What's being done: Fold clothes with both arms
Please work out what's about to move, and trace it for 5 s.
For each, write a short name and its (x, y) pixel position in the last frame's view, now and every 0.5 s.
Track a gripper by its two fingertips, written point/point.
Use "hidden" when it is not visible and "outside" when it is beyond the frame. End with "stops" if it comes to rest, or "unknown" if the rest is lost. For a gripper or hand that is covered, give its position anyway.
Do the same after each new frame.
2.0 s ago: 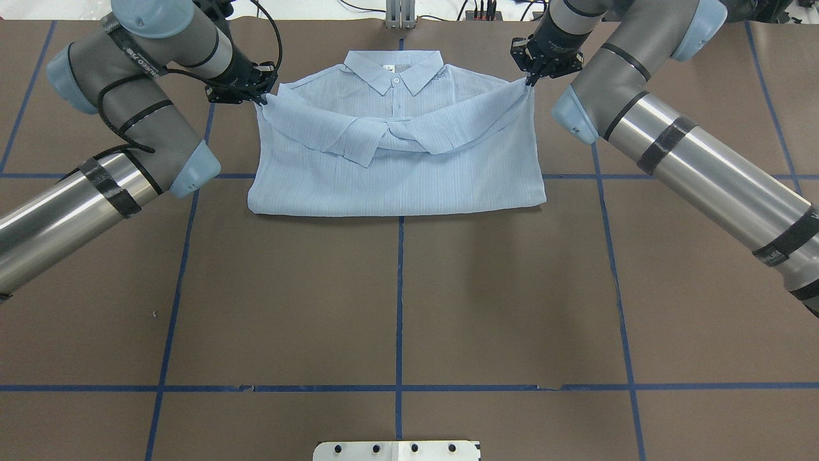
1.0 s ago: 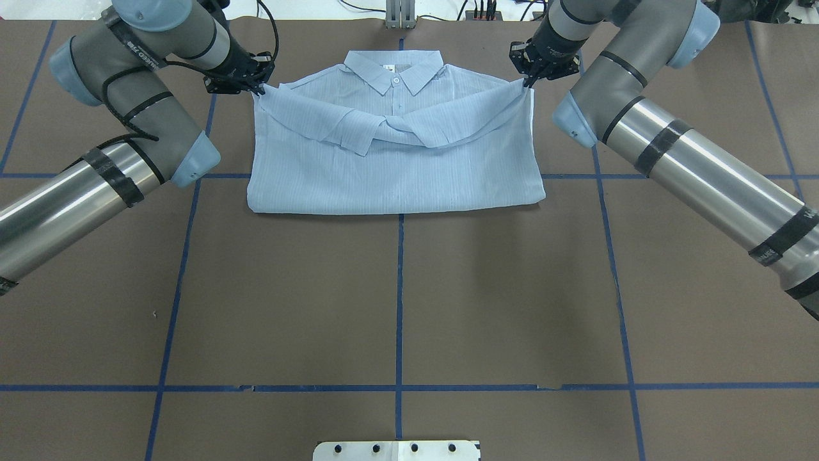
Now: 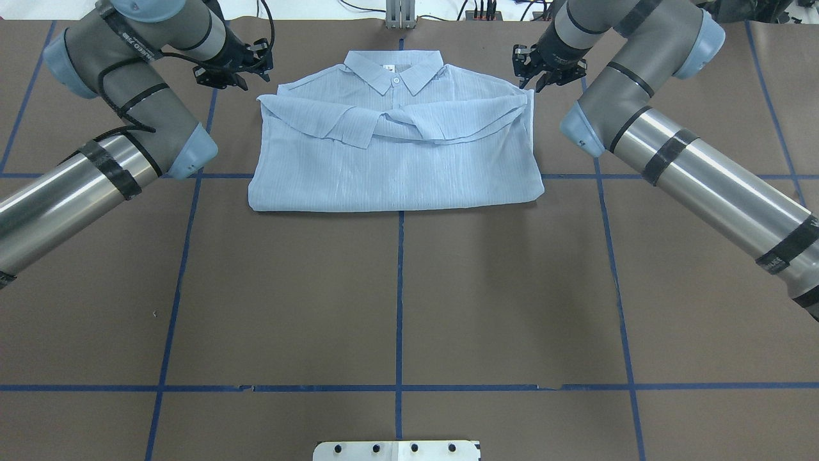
light blue shirt: (395, 141) (395, 141) (395, 141) (395, 141) (395, 141) (395, 141) (406, 148) (446, 178) (498, 243) (521, 286) (525, 300)
robot's left gripper: (248, 84)/(265, 78) (233, 87)/(275, 71) (231, 89)/(273, 72) (232, 88)/(273, 72) (232, 87)/(274, 71) (232, 87)/(274, 70) (229, 84)/(271, 68) (220, 86)/(262, 69) (226, 89)/(268, 69) (235, 105)/(277, 84) (274, 149)/(317, 130)
robot's right gripper: (522, 86)/(536, 89) (521, 97)/(562, 103) (518, 146)/(559, 149) (511, 172)/(547, 174) (519, 185)/(550, 186) (526, 189)/(541, 190) (542, 201)/(542, 201) (588, 249)/(588, 249) (626, 365)/(627, 365) outside (592, 414)/(622, 393)

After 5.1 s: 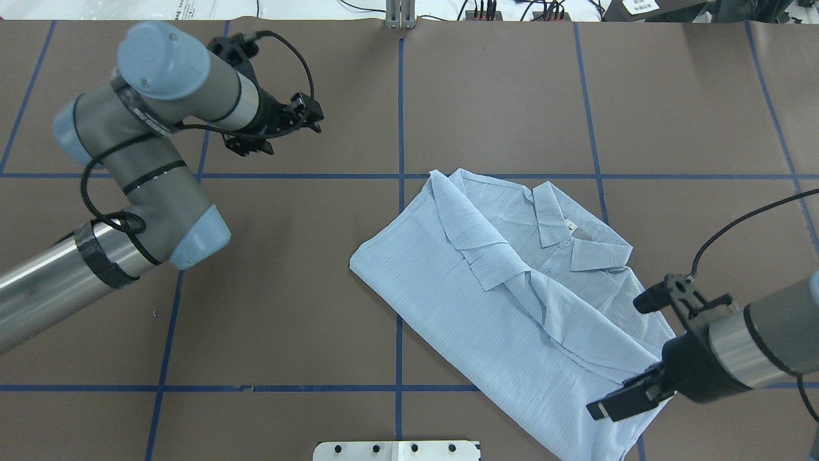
light blue shirt: (526, 303) (526, 303) (526, 303) (526, 303) (525, 303) (489, 285) (458, 264) (437, 237) (433, 233) stops
robot's left gripper: (289, 169)/(332, 149) (339, 247)/(382, 227) (349, 276)/(388, 259) (356, 275)/(380, 265) (365, 264)/(365, 264) (337, 218)/(338, 218) (332, 153)/(332, 153) (343, 108)/(343, 108) (334, 91)/(345, 87) (278, 79)/(319, 67) (229, 99)/(275, 90)
robot's right gripper: (594, 383)/(628, 363) (618, 304)/(655, 291) (622, 294)/(659, 283) (623, 293)/(661, 281) (625, 290)/(663, 279) (626, 289)/(663, 279) (624, 288)/(662, 278) (623, 287)/(661, 277) (606, 276)/(644, 266) (569, 253)/(608, 245) (492, 259)/(537, 248)

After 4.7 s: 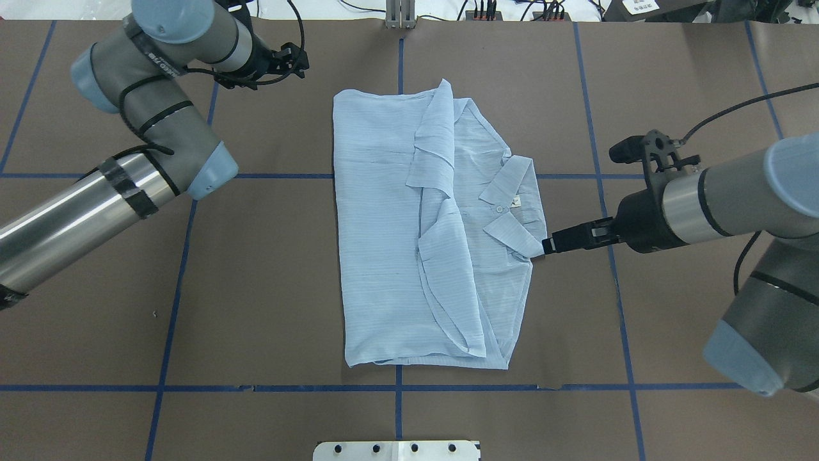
robot's left gripper: (256, 84)/(300, 74) (218, 109)/(265, 100) (207, 124)/(255, 114) (208, 128)/(256, 118) (210, 130)/(257, 120) (217, 133)/(264, 123) (233, 141)/(280, 129) (239, 144)/(286, 133) stops
robot's right gripper: (544, 248)/(585, 240) (462, 274)/(509, 260) (428, 316)/(475, 296) (436, 336)/(481, 313) (442, 340)/(485, 316) (459, 331)/(500, 306) (521, 323)/(563, 299) (552, 317)/(597, 292) (486, 279)/(529, 256) (477, 274)/(518, 250) (489, 265)/(528, 241)

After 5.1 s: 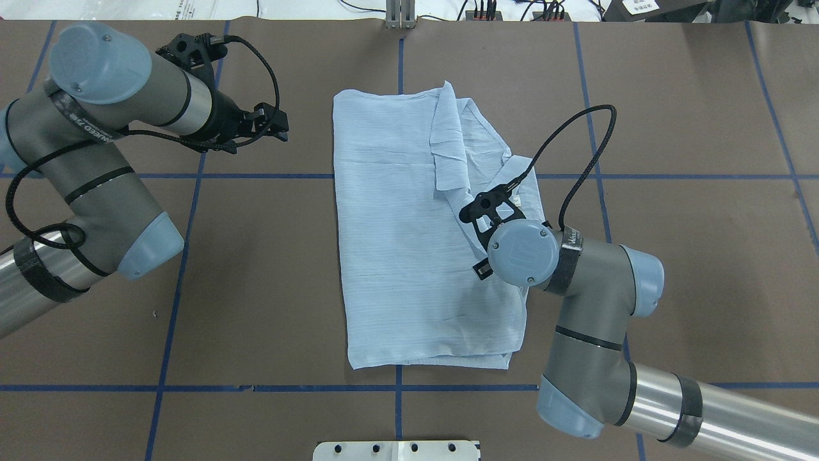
robot's left gripper: (237, 147)/(284, 136) (243, 145)/(290, 134) (246, 143)/(293, 132) (244, 145)/(291, 134) (242, 148)/(288, 137) (243, 147)/(289, 137) (249, 144)/(296, 134) (259, 142)/(306, 130) (299, 214)/(346, 197) (332, 332)/(380, 311) (335, 368)/(378, 351)
robot's right gripper: (492, 262)/(532, 237) (544, 236)/(584, 211) (552, 215)/(594, 189) (485, 186)/(526, 161) (458, 191)/(496, 167) (463, 198)/(500, 174) (504, 177)/(540, 152) (542, 151)/(579, 128) (557, 170)/(595, 150) (562, 207)/(605, 198) (546, 236)/(592, 232)

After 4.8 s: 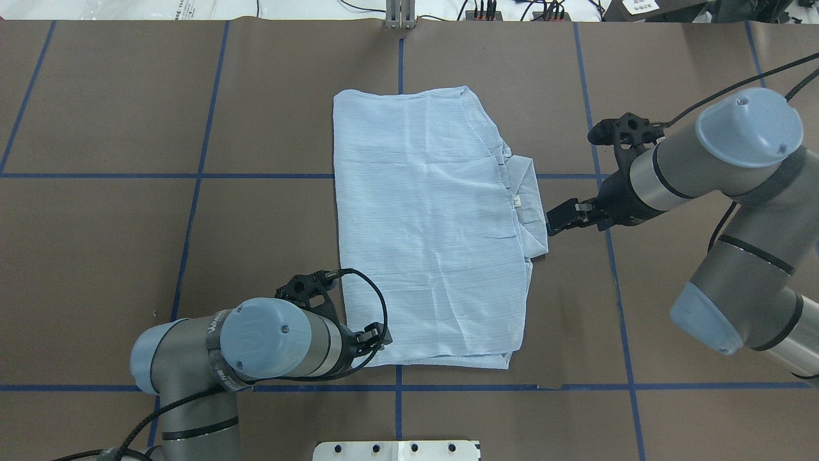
robot's left gripper: (335, 359)/(379, 342) (339, 373)/(378, 357) (346, 366)/(377, 355) (350, 361)/(380, 350) (350, 361)/(378, 350) (354, 360)/(377, 352) (369, 348)/(369, 348) (368, 335)/(369, 335) stops
robot's right gripper: (550, 230)/(596, 225) (542, 239)/(589, 235) (543, 240)/(590, 236) (545, 241)/(592, 236) (545, 241)/(591, 237) (545, 241)/(591, 237) (542, 242)/(589, 238) (514, 263)/(563, 269) (471, 293)/(521, 312) (459, 304)/(505, 332) (462, 325)/(508, 353)

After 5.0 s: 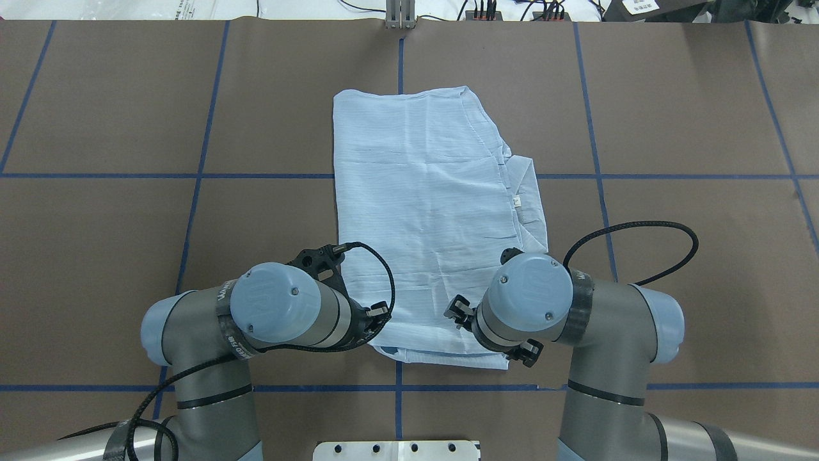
light blue shirt: (433, 230) (433, 230) (433, 230) (433, 230) (433, 230) (433, 230) (432, 230) (430, 233) (422, 273) (414, 308) (415, 279)
robot's left gripper: (367, 331)/(368, 331) (367, 331)/(368, 331) (367, 331)/(367, 331) (367, 331)/(367, 331) (366, 331)/(367, 330) (366, 330)/(366, 330) (364, 325)/(364, 325) (352, 335)/(353, 335) (334, 369)/(334, 369) (321, 408)/(321, 408) (314, 313)/(314, 313)
robot's right gripper: (462, 324)/(508, 351) (466, 339)/(511, 365) (470, 340)/(515, 365) (473, 341)/(513, 365) (481, 348)/(502, 360) (490, 354)/(491, 354) (484, 349)/(485, 350) (473, 350)/(474, 351) (454, 383)/(455, 383) (444, 414)/(445, 415) (444, 328)/(445, 328)

